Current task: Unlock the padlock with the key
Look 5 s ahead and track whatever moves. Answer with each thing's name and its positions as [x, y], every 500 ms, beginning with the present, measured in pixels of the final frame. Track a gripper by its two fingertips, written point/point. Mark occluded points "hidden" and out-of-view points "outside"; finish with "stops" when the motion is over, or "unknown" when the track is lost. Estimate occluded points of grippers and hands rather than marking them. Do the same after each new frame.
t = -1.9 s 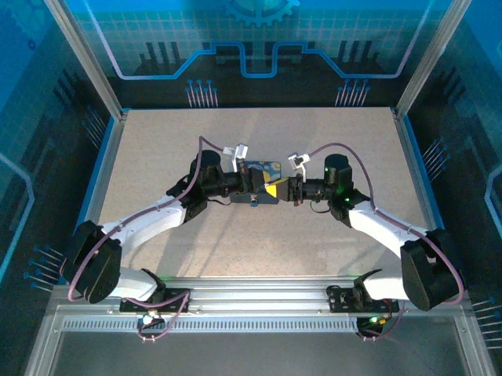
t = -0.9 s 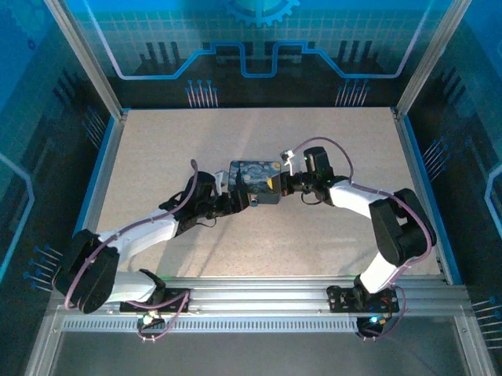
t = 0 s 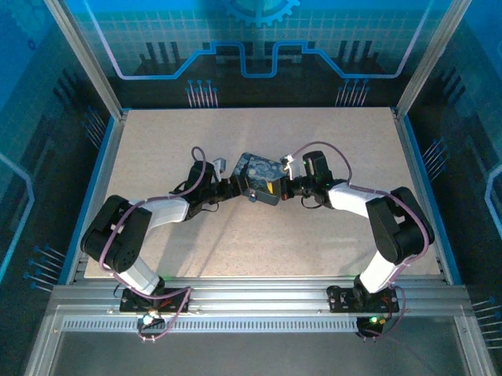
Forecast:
small blue padlock: [253, 196] hidden hidden hidden hidden hidden hidden [262, 199] stops
small silver key: [252, 201] hidden hidden hidden hidden hidden hidden [266, 206] stops
robot's left gripper: [234, 188]/[246, 184] [240, 204]/[253, 204] [243, 201]/[256, 202] [247, 197]/[257, 198] [252, 198]/[259, 199] [253, 199]/[258, 199] [255, 201]/[259, 201] [258, 202]/[262, 201] stops
robot's right gripper: [270, 187]/[270, 187] [269, 187]/[269, 187] [269, 186]/[269, 186] [269, 186]/[269, 186] [269, 186]/[269, 186] [269, 186]/[269, 186] [276, 199]/[276, 199] [273, 214]/[273, 214] [271, 214]/[271, 214] [270, 210]/[270, 210] [269, 209]/[269, 209]

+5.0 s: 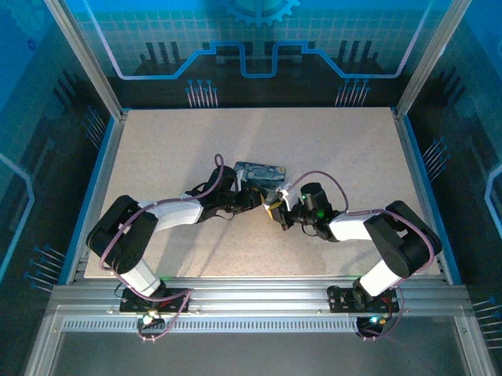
robot's right gripper: [269, 209]/[269, 209] [269, 210]/[269, 210] [269, 210]/[269, 210] [269, 210]/[270, 210] [269, 209]/[269, 209] [268, 208]/[268, 208] [267, 204]/[267, 204] [264, 200]/[264, 200] [263, 202]/[263, 202] [265, 208]/[265, 208] [263, 212]/[263, 212]

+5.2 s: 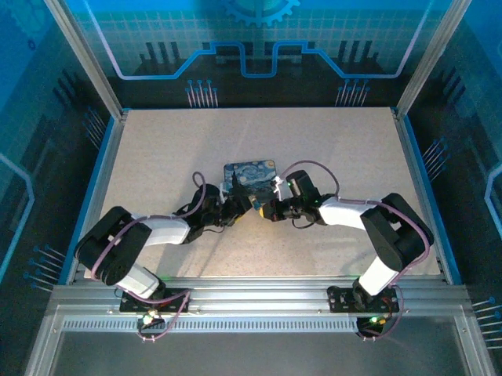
robot's left gripper: [245, 212]/[252, 205] [246, 211]/[251, 202] [252, 209]/[254, 202] [253, 205]/[254, 204] [250, 203]/[251, 202] [249, 199]/[249, 198] stops
robot's right gripper: [261, 212]/[262, 212] [259, 212]/[259, 212] [258, 212]/[258, 212] [257, 212]/[260, 213] [268, 199]/[281, 191] [267, 209]/[279, 187] [259, 220]/[265, 200] [255, 212]/[258, 202] [255, 208]/[257, 203] [254, 204]/[254, 204] [254, 203]/[254, 202]

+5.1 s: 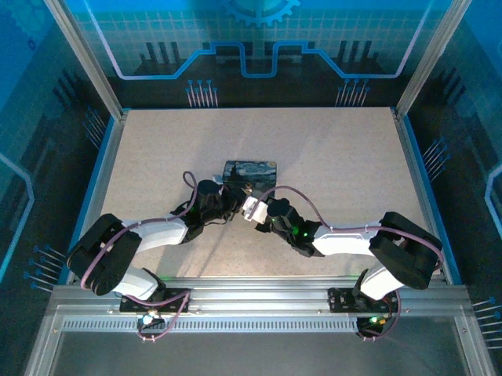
small blue padlock: hidden hidden [256, 199] [257, 201] [262, 203] stops
robot's left gripper: [248, 197]/[248, 196] [247, 196]/[247, 195] [249, 200]/[250, 199] [249, 204]/[253, 197] [239, 201]/[246, 192] [223, 202]/[234, 191] [219, 191]/[234, 181] [229, 193]/[242, 185] [231, 196]/[241, 190] stops
robot's right gripper: [254, 203]/[254, 202] [253, 203]/[254, 202] [256, 207]/[256, 207] [261, 207]/[261, 207] [272, 214]/[272, 215] [271, 215]/[273, 216] [274, 204]/[284, 207] [266, 198]/[278, 199] [265, 188]/[277, 188] [269, 187]/[280, 186] [274, 194]/[281, 193]

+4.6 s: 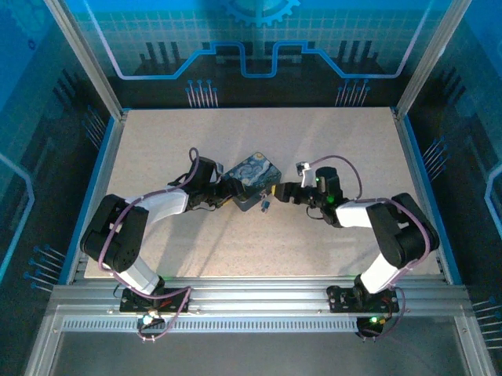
small blue padlock: [265, 203] [266, 204] [266, 204] [266, 204] [265, 205] [265, 205] [265, 205] [266, 206] [269, 204] [274, 200] [279, 196]
small silver key: [264, 211] [264, 211] [264, 211] [263, 211] [263, 211] [263, 211] [262, 212] [263, 213] [265, 212] [270, 208] [275, 204]
robot's right gripper: [273, 188]/[284, 187] [273, 196]/[280, 196] [271, 197]/[276, 198] [267, 197]/[271, 199] [265, 199]/[269, 201] [264, 198]/[267, 200] [266, 200]/[267, 201] [267, 200]/[268, 201] [270, 201]/[270, 201] [273, 199]/[273, 199] [282, 195]/[282, 195]

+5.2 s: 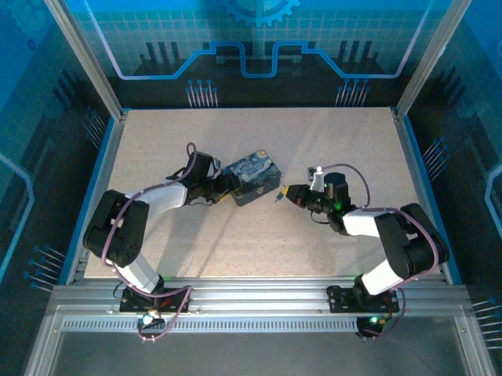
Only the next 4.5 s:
small blue padlock: [281, 194] [289, 208] [297, 222] [287, 233] [281, 235] stops
small silver key: [277, 202] [286, 217] [296, 231] [287, 242] [282, 244] stops
robot's left gripper: [228, 194]/[239, 187] [223, 182]/[238, 174] [203, 177]/[223, 168] [183, 193]/[205, 183] [182, 198]/[204, 188] [172, 197]/[194, 185] [147, 184]/[174, 173] [147, 187]/[174, 181] [155, 183]/[181, 179] [163, 180]/[188, 179]
robot's right gripper: [284, 190]/[284, 190] [291, 201]/[291, 201] [298, 217]/[298, 217] [287, 229]/[287, 229] [277, 230]/[280, 229] [295, 196]/[306, 194] [333, 188]/[362, 188] [335, 190]/[362, 191] [330, 177]/[357, 175] [325, 174]/[351, 171]

